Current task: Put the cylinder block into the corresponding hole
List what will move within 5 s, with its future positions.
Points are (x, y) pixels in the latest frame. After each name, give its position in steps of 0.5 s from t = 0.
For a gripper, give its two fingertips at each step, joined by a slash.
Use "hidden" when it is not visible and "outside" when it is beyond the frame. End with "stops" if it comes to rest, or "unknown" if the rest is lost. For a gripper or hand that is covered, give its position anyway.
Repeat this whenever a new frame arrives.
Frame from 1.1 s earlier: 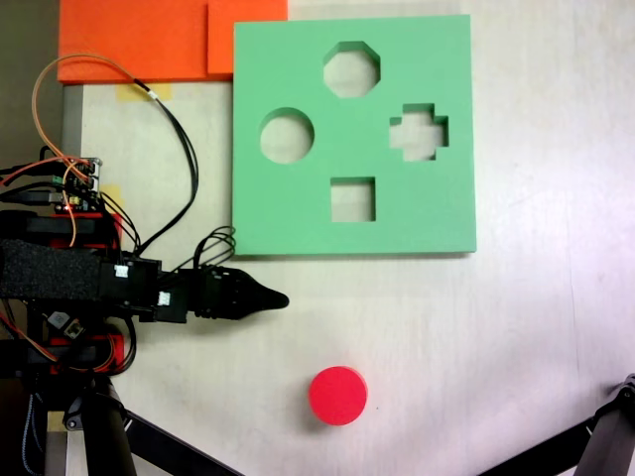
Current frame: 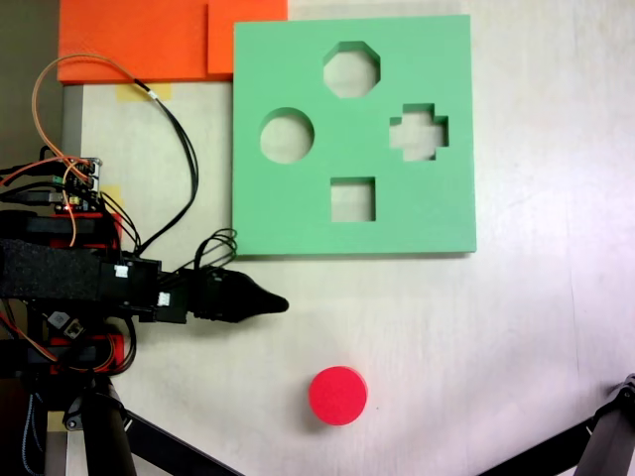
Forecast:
red cylinder block: (338, 396) (338, 396) (338, 396) (338, 396) (338, 396) (343, 394) (351, 390) (357, 390) (362, 389) (356, 366) (361, 213)
black robot gripper: (287, 304)/(287, 304) (292, 307)/(268, 346) (298, 309)/(249, 387) (332, 332)/(273, 414) (367, 358)/(307, 432) (380, 367)/(329, 435) (381, 368)/(345, 430) (385, 367)/(351, 427) (389, 366)/(357, 425) (382, 340)/(354, 403) (370, 178)/(381, 249)

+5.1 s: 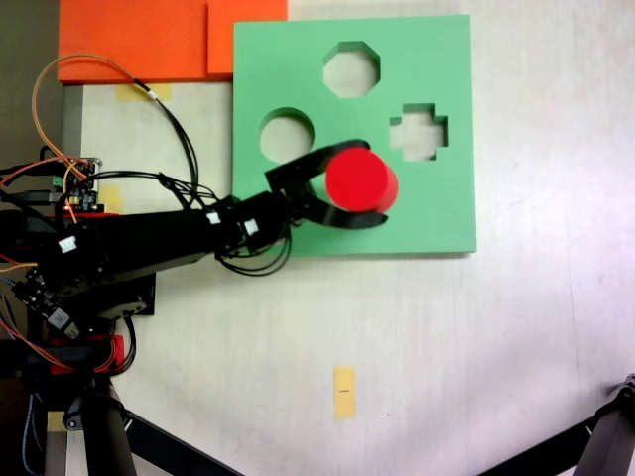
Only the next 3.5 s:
red cylinder block: (362, 182) (313, 134) (288, 122) (284, 124) stops
black robot gripper: (368, 146)/(386, 218) (308, 102)/(345, 165) (278, 92)/(321, 150) (269, 97)/(314, 158) (265, 104)/(310, 171) (261, 114)/(304, 187) (297, 193)/(315, 238) (301, 268)/(304, 278)

